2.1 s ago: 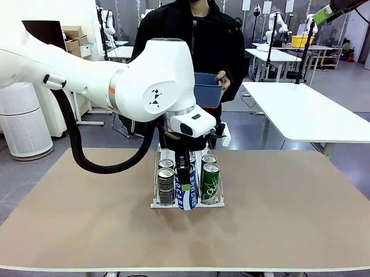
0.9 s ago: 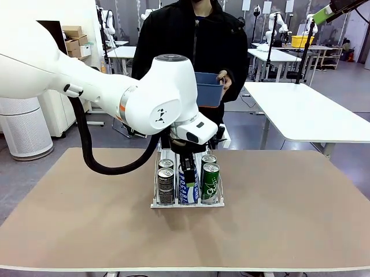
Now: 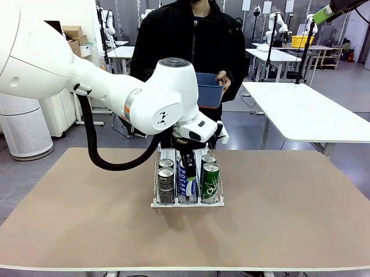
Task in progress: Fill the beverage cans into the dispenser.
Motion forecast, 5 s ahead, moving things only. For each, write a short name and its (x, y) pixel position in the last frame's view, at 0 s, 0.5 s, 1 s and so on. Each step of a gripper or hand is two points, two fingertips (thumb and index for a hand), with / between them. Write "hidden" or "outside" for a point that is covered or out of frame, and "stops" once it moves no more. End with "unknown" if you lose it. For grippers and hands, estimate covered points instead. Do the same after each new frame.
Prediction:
blue Pocari Sweat can: (186, 176) (186, 170) (186, 181) (187, 184) stops
robot's left gripper: (190, 180)/(187, 167) (189, 174)/(186, 163) (189, 183)/(186, 172) (191, 186)/(188, 175) (192, 187)/(187, 170) (194, 173)/(186, 154) (195, 169)/(184, 151) (195, 168)/(184, 151) (195, 168)/(184, 151) (179, 140)/(168, 124) (128, 78)/(116, 63)

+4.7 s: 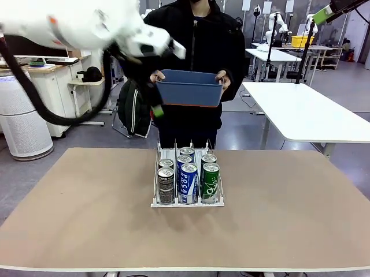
green Chilsung cider can: hidden hidden hidden hidden (199, 44) (244, 51) (265, 51) (272, 53) (270, 56) (268, 60) (267, 62)
blue plastic bin: (189, 88) (190, 86) (189, 86) (188, 87) (187, 86) (184, 84) (181, 87) (183, 91) (184, 90) stops
hand on the left: (165, 78)/(157, 92) (164, 75)/(158, 97) (163, 75)/(157, 98) (162, 75)/(156, 98) (162, 77)/(157, 99) (159, 76)/(153, 98) (156, 78)/(150, 100) (158, 82)/(152, 104) (159, 80)/(153, 102) (160, 79)/(153, 100) (161, 78)/(153, 99)
hand on the right: (216, 78)/(221, 96) (216, 74)/(230, 95) (205, 75)/(212, 88) (191, 77)/(187, 80) (198, 55)/(197, 62) (233, 52)/(238, 63) (250, 51)/(259, 65) (258, 52)/(267, 65) (255, 55)/(265, 69) (253, 59)/(263, 72) (252, 61)/(262, 75)
robot's left gripper: (155, 112)/(144, 96) (114, 58)/(101, 44) (95, 30)/(80, 17) (80, 23)/(67, 11) stops

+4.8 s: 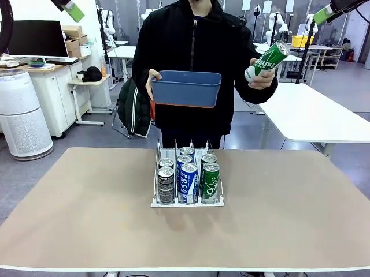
robot's right gripper: (326, 20)/(315, 20) (317, 26)/(307, 26) (299, 37)/(288, 37) (291, 41)/(280, 43) (286, 47)/(276, 50) (281, 51)/(270, 52) (276, 54)/(266, 54) (277, 54)/(267, 54) (276, 56)/(267, 56) (275, 60)/(265, 60) (273, 61)/(265, 61)

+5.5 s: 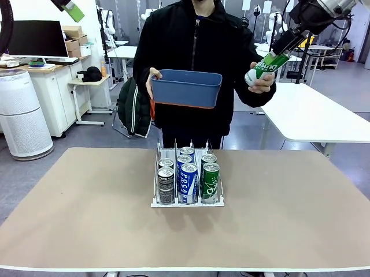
green Chilsung cider can: (267, 68) (267, 69) (269, 72) (270, 72) (270, 72) (270, 72) (270, 73) (271, 74) (274, 75) (293, 86) (311, 111)
hand on the right: (253, 65)/(263, 78) (253, 66)/(263, 78) (255, 69)/(266, 81) (256, 68)/(268, 80) (256, 68)/(268, 80) (256, 64)/(273, 81) (257, 57)/(285, 83) (257, 53)/(290, 84) (256, 56)/(285, 84) (237, 69)/(247, 95) (224, 75)/(222, 101)
robot's right gripper: (271, 63)/(266, 63) (269, 63)/(267, 64) (272, 67)/(270, 68) (275, 64)/(269, 66) (275, 64)/(269, 66) (275, 65)/(269, 67) (274, 66)/(269, 67) (274, 66)/(269, 67) (275, 66)/(270, 68) (292, 74)/(294, 79) (313, 109)/(328, 118)

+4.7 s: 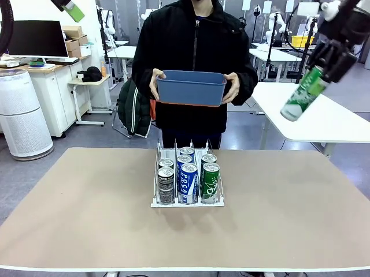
green Chilsung cider can: (304, 94) (316, 123) (307, 131) (298, 140) (264, 155) (242, 161) (243, 166) (237, 176) (226, 180) (212, 179) (210, 175)
green Chilsung cider can: (210, 183) (210, 183) (210, 183) (210, 183) (210, 183) (210, 183) (210, 183) (210, 183) (210, 183) (209, 182) (207, 174)
robot's right gripper: (304, 87)/(312, 95) (311, 115)/(327, 125) (314, 117)/(327, 124) (296, 129)/(312, 138) (262, 149)/(270, 161) (236, 155)/(241, 168) (241, 159)/(247, 171) (235, 168)/(240, 180) (224, 173)/(228, 185) (211, 171)/(214, 183) (207, 167)/(210, 179)

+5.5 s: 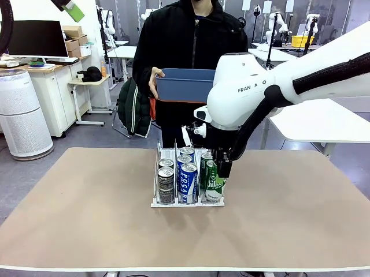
green Chilsung cider can: (216, 180) (215, 174) (214, 173) (212, 178) (212, 179) (212, 180) (212, 180) (211, 182) stops
robot's right gripper: (215, 172)/(218, 182) (215, 166)/(218, 177) (214, 166)/(217, 177) (213, 172)/(216, 183) (212, 173)/(215, 184) (212, 174)/(215, 185) (212, 174)/(215, 185) (212, 172)/(216, 186) (211, 169)/(217, 186) (213, 152)/(219, 171) (214, 145)/(219, 165)

